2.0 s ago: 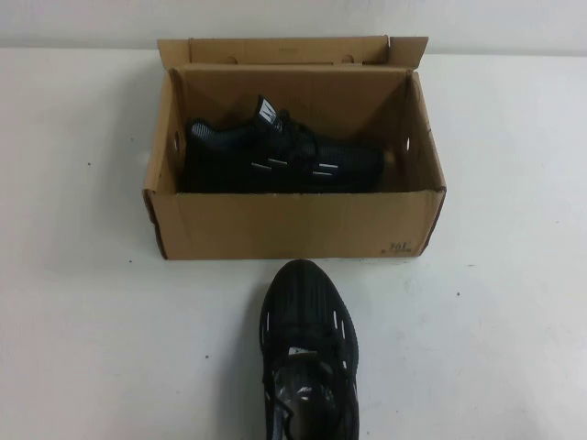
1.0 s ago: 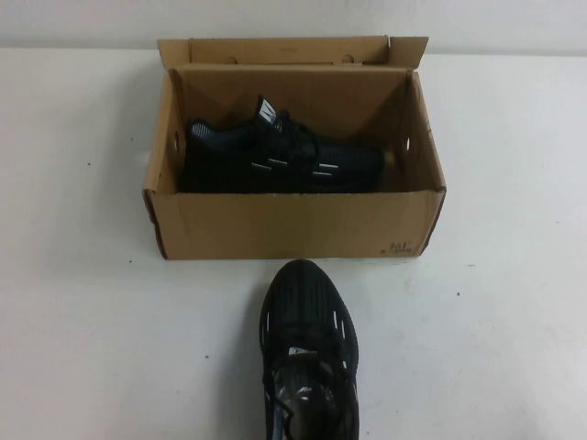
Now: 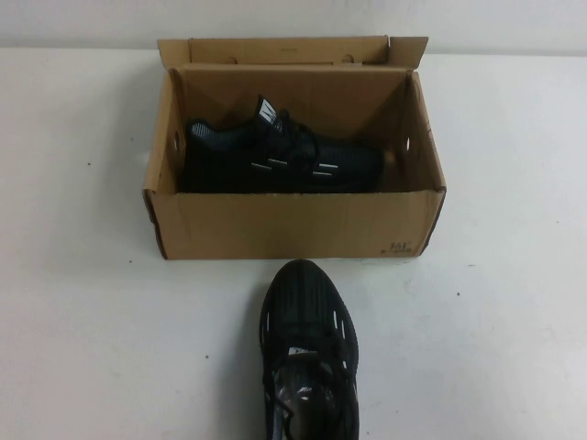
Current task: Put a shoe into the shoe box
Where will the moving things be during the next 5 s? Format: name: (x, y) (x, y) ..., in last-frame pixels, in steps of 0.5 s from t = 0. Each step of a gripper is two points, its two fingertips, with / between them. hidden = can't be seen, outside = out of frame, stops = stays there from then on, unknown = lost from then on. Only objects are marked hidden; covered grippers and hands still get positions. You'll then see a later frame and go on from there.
black sneaker: (309, 357) (309, 357) (309, 357) (309, 357) (309, 357) (309, 357) (309, 357) (311, 358) (319, 360) (356, 305) (377, 276)
robot's left gripper: outside outside outside outside (26, 317)/(26, 317) (46, 318)/(46, 318) (49, 324)/(49, 324) (51, 334)/(51, 334) (54, 346)/(54, 346) (83, 382)/(83, 382) (193, 361)/(193, 361)
robot's right gripper: outside outside outside outside (472, 250)/(472, 250) (348, 342)/(352, 340) (257, 418)/(303, 396) (241, 427)/(278, 412) (277, 422)/(278, 421) (348, 348)/(349, 347) (423, 284)/(424, 282)

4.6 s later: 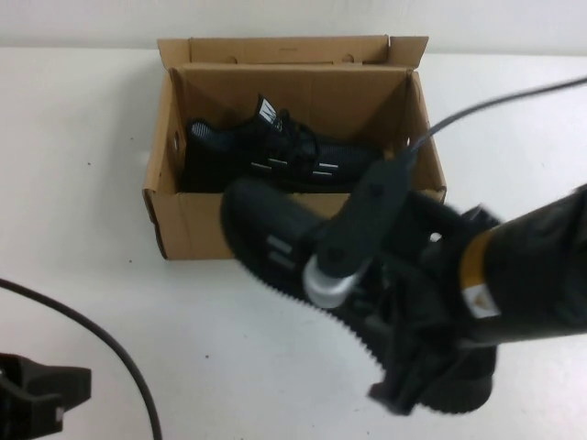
black sneaker: (365, 291) (380, 272) (390, 257) (377, 257) (364, 257) (352, 260) (346, 275) (341, 290) (334, 297) (328, 293) (328, 287)
robot's left gripper: (92, 384)/(92, 384) (218, 331)/(218, 331) (232, 249)/(238, 232) (220, 246)/(233, 207) (216, 244)/(230, 204) (216, 242)/(230, 202) (217, 237)/(228, 207) (220, 229)/(224, 222) (220, 234)/(224, 229) (209, 227)/(214, 222) (212, 219)/(217, 214)
robot's right gripper: (374, 318)/(375, 317) (427, 287)/(428, 285) (430, 288)/(431, 286) (428, 284)/(429, 282) (406, 290)/(407, 288) (382, 292)/(382, 290) (363, 305)/(363, 303) (355, 326)/(359, 313) (324, 313)/(379, 244) (358, 233)/(434, 270) (291, 209)/(350, 257)

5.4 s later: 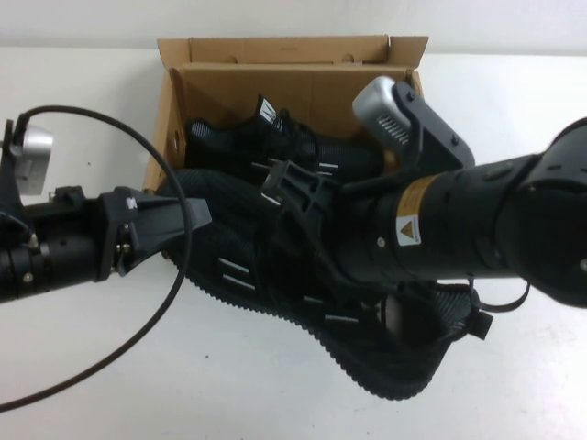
black sneaker: (323, 282) (335, 274) (387, 256) (431, 198) (400, 180) (350, 173) (307, 168) (290, 172) (289, 177) (289, 180) (291, 183)
robot's left gripper: (211, 219)/(216, 214) (211, 219)/(225, 202) (198, 244)/(224, 234) (182, 231)/(183, 231) (90, 171)/(91, 171) (58, 181)/(58, 181) stops
robot's right gripper: (260, 230)/(301, 262) (280, 250)/(281, 251) (341, 221)/(343, 222) (415, 150)/(417, 151) (343, 139)/(344, 140) (289, 102)/(290, 102) (263, 139)/(264, 139) (254, 170)/(255, 170) (265, 174)/(266, 175) (265, 182)/(266, 182) (273, 189)/(274, 189)

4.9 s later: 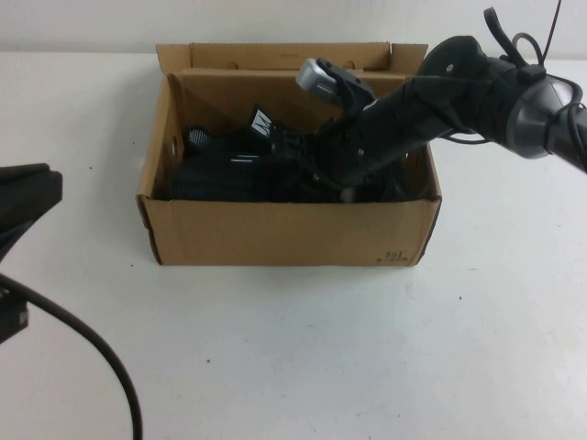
black sneaker: (292, 183) (287, 183) (283, 182) (279, 181) stops
robot's left gripper: (57, 179)/(57, 180) (53, 174)/(54, 175) (52, 173)/(53, 173) (52, 173)/(53, 173) (58, 193)/(58, 194) outside outside outside outside outside outside
robot's right gripper: (273, 190)/(274, 190) (271, 183)/(277, 184) (266, 127)/(298, 135) (273, 123)/(300, 126) (344, 7)/(345, 6) outside outside outside outside outside outside

